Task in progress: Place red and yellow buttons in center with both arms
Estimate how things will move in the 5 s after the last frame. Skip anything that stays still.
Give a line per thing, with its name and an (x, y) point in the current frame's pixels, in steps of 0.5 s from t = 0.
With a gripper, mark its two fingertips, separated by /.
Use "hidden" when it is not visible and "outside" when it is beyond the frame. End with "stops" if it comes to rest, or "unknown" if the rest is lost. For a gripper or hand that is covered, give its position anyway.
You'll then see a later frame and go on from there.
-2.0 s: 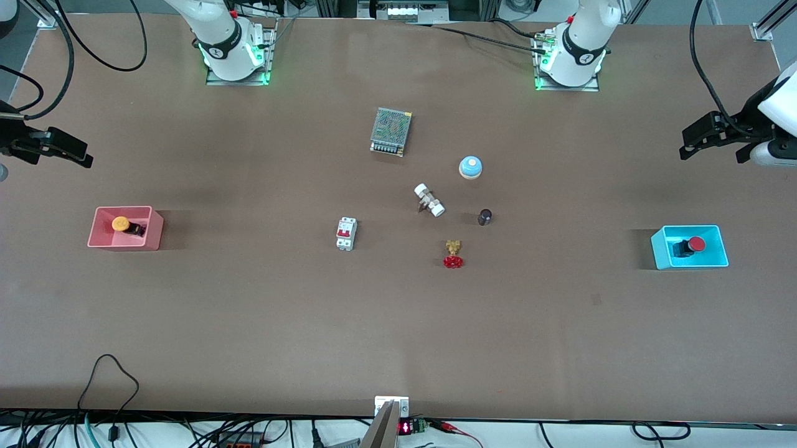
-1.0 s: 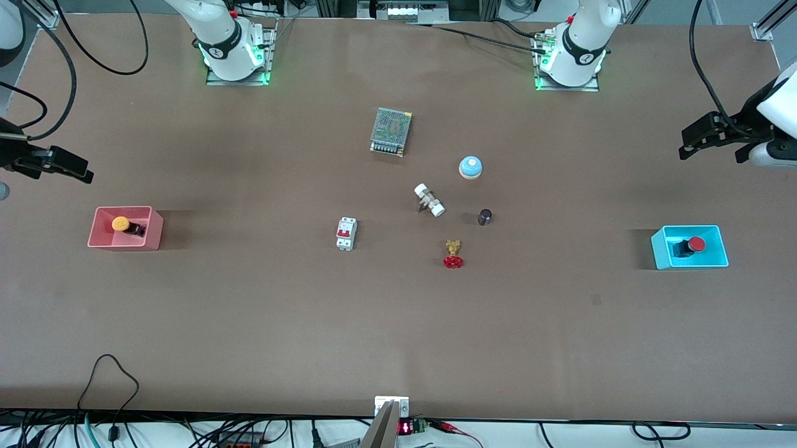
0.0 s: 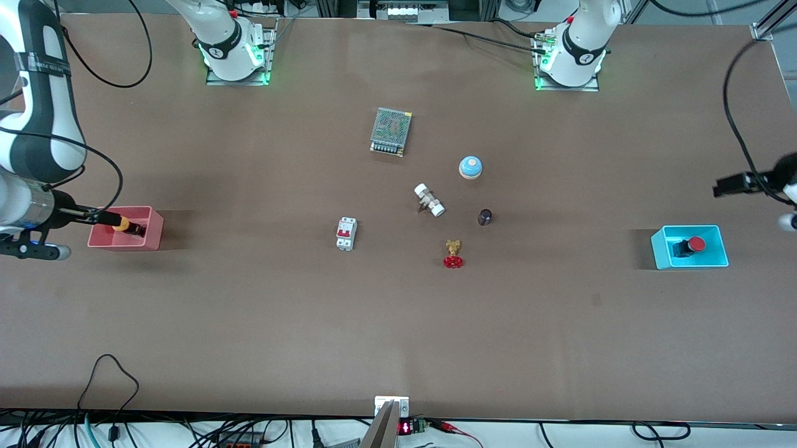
yellow push button: (128, 227) (128, 227) (128, 227) (128, 227) (128, 227) (128, 227) (128, 227) (126, 226) (122, 224) (216, 231) (262, 230)
red push button: (690, 246) (690, 246) (690, 246) (690, 246) (690, 246) (696, 246) (715, 240) (684, 236) (615, 238) (533, 247) (505, 246)
robot's left gripper: (716, 192)/(763, 190) (723, 242)/(765, 246) (689, 246)/(725, 248) (680, 247)/(714, 249) (679, 248)/(702, 250) (683, 249)/(695, 250) (709, 247)/(723, 249) (704, 238)/(719, 240) (606, 242)/(620, 242) (532, 252)/(545, 251) (506, 251)/(518, 249)
robot's right gripper: (77, 215)/(117, 221) (84, 216)/(121, 219) (93, 221)/(128, 224) (102, 224)/(137, 226) (108, 225)/(139, 226) (114, 225)/(136, 226) (118, 226)/(133, 226) (105, 229)/(119, 229) (116, 227)/(131, 226) (205, 229)/(219, 231) (253, 227)/(266, 231)

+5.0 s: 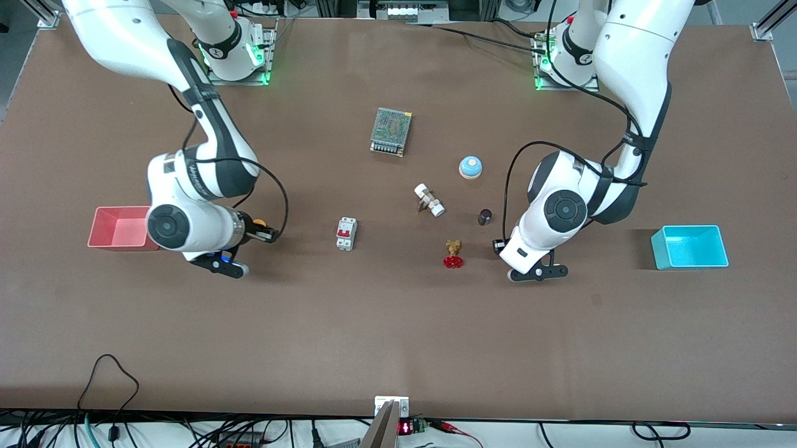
yellow push button: (264, 230) (275, 233) (280, 233) (285, 233) stops
robot's left gripper: (506, 251)/(518, 250) (505, 253)/(517, 251) (498, 253)/(524, 250) (504, 249)/(539, 244) (537, 213)/(578, 211) (600, 174)/(647, 181) (640, 165)/(689, 175) (640, 146)/(689, 151) (647, 160)/(696, 156) (653, 156)/(704, 157) (656, 155)/(708, 158)
robot's right gripper: (254, 227)/(267, 231) (265, 228)/(278, 233) (280, 230)/(293, 235) (274, 230)/(293, 237) (245, 238)/(277, 252) (181, 216)/(218, 228) (108, 208)/(151, 217) (28, 167)/(74, 174) (46, 158)/(90, 164) (42, 143)/(88, 147) (39, 140)/(85, 144)

